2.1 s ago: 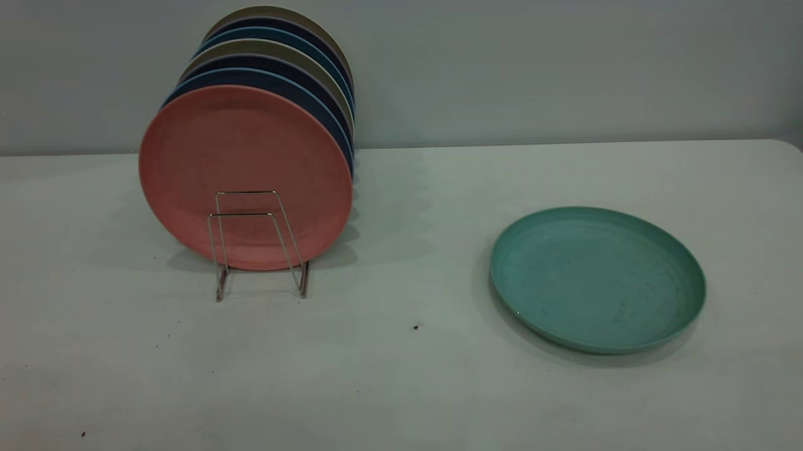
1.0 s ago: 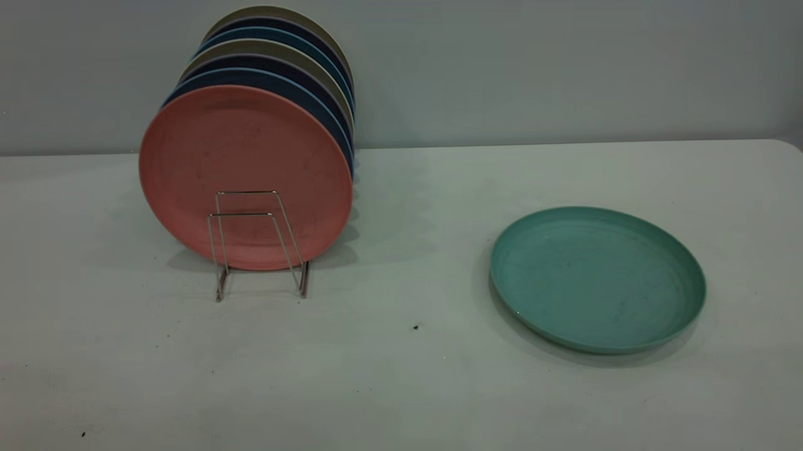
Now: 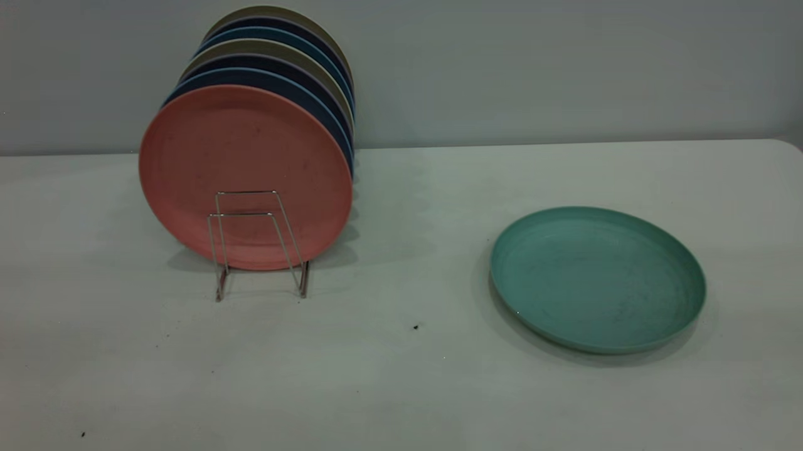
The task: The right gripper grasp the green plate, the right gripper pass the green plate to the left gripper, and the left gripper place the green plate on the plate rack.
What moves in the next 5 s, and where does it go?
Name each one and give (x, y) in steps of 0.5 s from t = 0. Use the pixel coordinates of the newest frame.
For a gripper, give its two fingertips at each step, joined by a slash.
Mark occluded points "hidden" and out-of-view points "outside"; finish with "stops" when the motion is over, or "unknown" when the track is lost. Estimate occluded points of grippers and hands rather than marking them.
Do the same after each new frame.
green plate: (597, 279) (597, 279) (597, 279) (597, 279) (584, 276) (541, 264) (473, 252) (429, 219) (387, 184) (236, 114) (147, 90)
robot's left gripper: outside outside (244, 161)/(291, 150) (359, 224)/(406, 215) (359, 225)/(406, 216) (362, 235)/(409, 223) (386, 236)/(432, 221) (397, 225)/(421, 219) (348, 162)/(369, 154) (176, 41)/(190, 46) (139, 1)/(144, 25)
robot's right gripper: outside (729, 229)/(789, 238) (675, 247)/(723, 266) (690, 265)/(729, 293) (665, 281)/(688, 302) (621, 280)/(622, 281) (559, 255)/(560, 256) (536, 247)/(542, 254) (629, 100)/(644, 137) (705, 32)/(715, 49) outside

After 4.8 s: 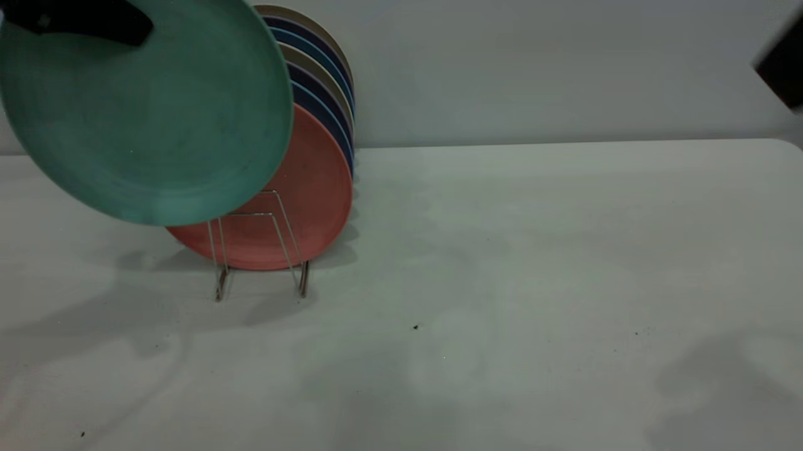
green plate: (146, 93) (149, 84) (177, 86) (190, 117) (202, 154) (211, 191) (222, 192) (230, 203) stops
robot's left gripper: (139, 14)/(146, 33) outside/(162, 27) (199, 3)/(199, 34) (209, 43)/(208, 71) (224, 79)/(224, 106) (225, 77)/(227, 117) (213, 39)/(222, 82) outside/(204, 33) outside outside outside
robot's right gripper: (774, 75)/(782, 86) outside outside outside outside outside outside outside outside outside outside

